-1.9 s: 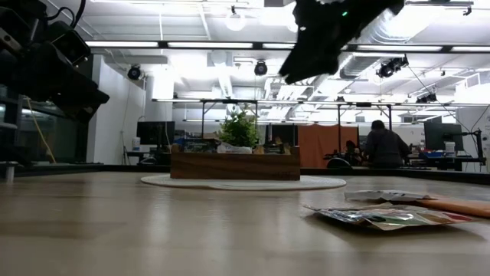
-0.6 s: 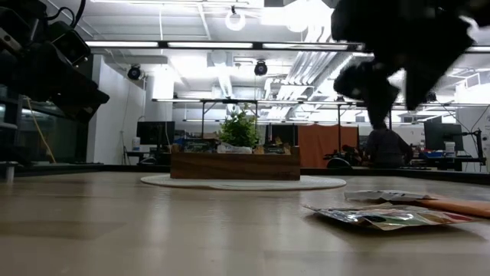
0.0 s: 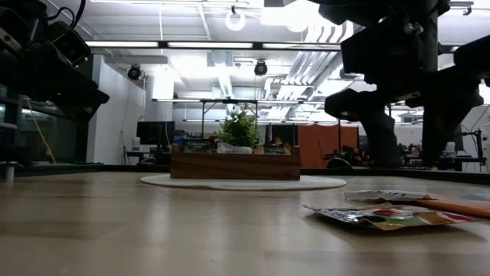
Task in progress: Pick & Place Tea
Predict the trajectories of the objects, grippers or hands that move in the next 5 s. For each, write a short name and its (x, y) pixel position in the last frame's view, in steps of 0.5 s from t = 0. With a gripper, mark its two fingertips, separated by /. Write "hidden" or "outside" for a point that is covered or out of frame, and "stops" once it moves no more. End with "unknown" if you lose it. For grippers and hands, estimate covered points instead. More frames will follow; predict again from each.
white and orange tea packet: (389, 196) (389, 196) (389, 196) (389, 196) (389, 196) (389, 198) (386, 192) (358, 181) (295, 150) (260, 107) (253, 103)
robot's right gripper: (426, 167)/(383, 169) (416, 170)/(376, 169) (419, 171)/(367, 169) (427, 188)/(371, 181) (429, 193)/(374, 186) (441, 208)/(382, 200) (433, 217)/(387, 209) (372, 206)/(368, 205) (296, 160)/(297, 160) (258, 112)/(260, 113) (251, 109)/(254, 110)

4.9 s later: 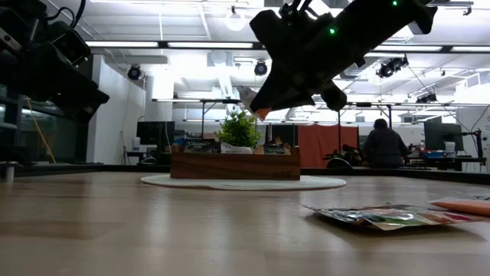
white and orange tea packet: (253, 103) (253, 103) (252, 103) (234, 74) (231, 58) (226, 52) (224, 51) (223, 53) (217, 58) (201, 55) (187, 49)
robot's left gripper: (103, 103)/(92, 93) (107, 96)/(96, 86) (123, 59)/(115, 47) (144, 41)/(140, 22) (179, 27)/outside (214, 45)/(223, 1) (215, 63)/(228, 24) (219, 52)/(223, 38) (219, 45)/(219, 44) (195, 56)/(195, 56) (181, 24)/(181, 24)
robot's right gripper: (252, 109)/(254, 110) (251, 109)/(253, 111) (250, 110)/(253, 111) (234, 81)/(236, 82) (234, 65)/(235, 66) (229, 60)/(231, 60) (227, 60)/(228, 60) (226, 60)/(228, 60) (222, 60)/(230, 60) (218, 50)/(228, 58) (235, 45)/(241, 60)

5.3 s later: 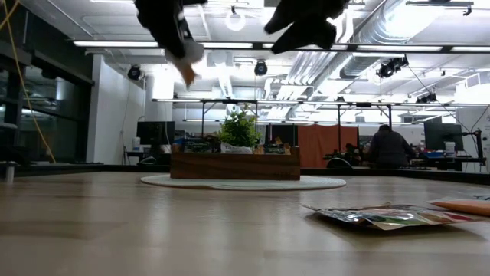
white and orange tea packet: (185, 61) (216, 94) (222, 112) (228, 130) (234, 147) (238, 152) stops
robot's left gripper: (180, 53)/(180, 53) (213, 90)/(213, 90) (222, 106)/(222, 106) (224, 121)/(224, 121) (229, 140)/(229, 140) (230, 147)/(230, 147) (232, 147)/(231, 147) (229, 146)/(228, 148) (243, 124)/(245, 123) (244, 119)/(245, 115) (238, 100)/(239, 94)
robot's right gripper: (266, 32)/(271, 51) (313, 14)/(317, 34) (336, 7)/(339, 26) (338, 5)/(341, 24) (338, 6)/(342, 25) (338, 5)/(342, 25) (339, 5)/(343, 25) stops

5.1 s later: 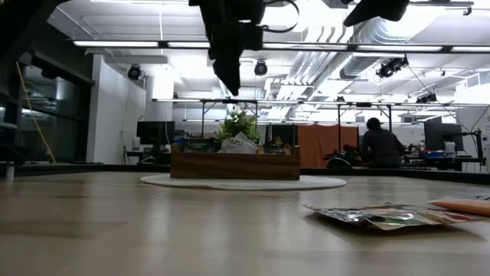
robot's left gripper: (233, 96)/(235, 90) (210, 74)/(209, 65) (186, 12)/outside (138, 9)/outside (109, 31)/(106, 10) (100, 38)/(96, 16) (101, 36)/(96, 14) (100, 35)/(94, 13) (99, 34)/(91, 11) (97, 37)/(89, 14) (96, 38)/(88, 15)
robot's right gripper: (342, 3)/(344, 25) (345, 0)/(346, 23) (357, 7)/(356, 29) (430, 44)/(432, 68) (470, 106)/(475, 131) outside outside (474, 184)/(487, 209) (454, 191)/(468, 213) (459, 204)/(471, 223) (466, 209)/(477, 225)

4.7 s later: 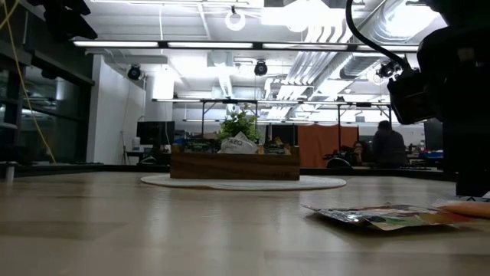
white and orange tea packet: (476, 206) (476, 206) (478, 205) (476, 198) (437, 158) (328, 72) (274, 92) (240, 113) (233, 119) (234, 133) (239, 141)
robot's left gripper: (96, 38)/(88, 15) (96, 38)/(88, 15) (93, 41)/(85, 19) (93, 41)/(85, 19) (93, 41)/(85, 19) (94, 40)/(86, 17) (85, 35)/(73, 9) stops
robot's right gripper: (462, 205)/(473, 224) (468, 211)/(478, 225) (477, 220)/(480, 224) (474, 213)/(474, 213) (415, 119)/(415, 119) (323, 53)/(323, 53) (270, 70)/(270, 70) (240, 94)/(240, 94) (231, 100)/(231, 100) (233, 113)/(233, 113) (238, 134)/(238, 134)

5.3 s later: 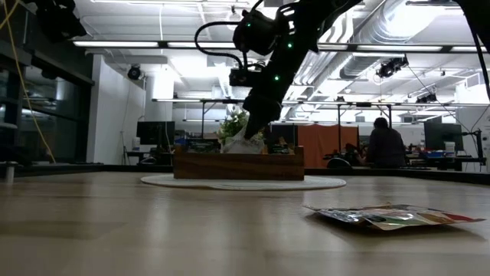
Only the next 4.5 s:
robot's right gripper: (246, 137)/(246, 137) (234, 127)/(234, 127) (239, 129)/(239, 129) (234, 128)/(235, 127) (237, 114)/(240, 110) (244, 105)/(247, 108) (250, 125)/(252, 126) (246, 124)/(249, 125) (244, 131)/(246, 133) (241, 130)/(243, 131)

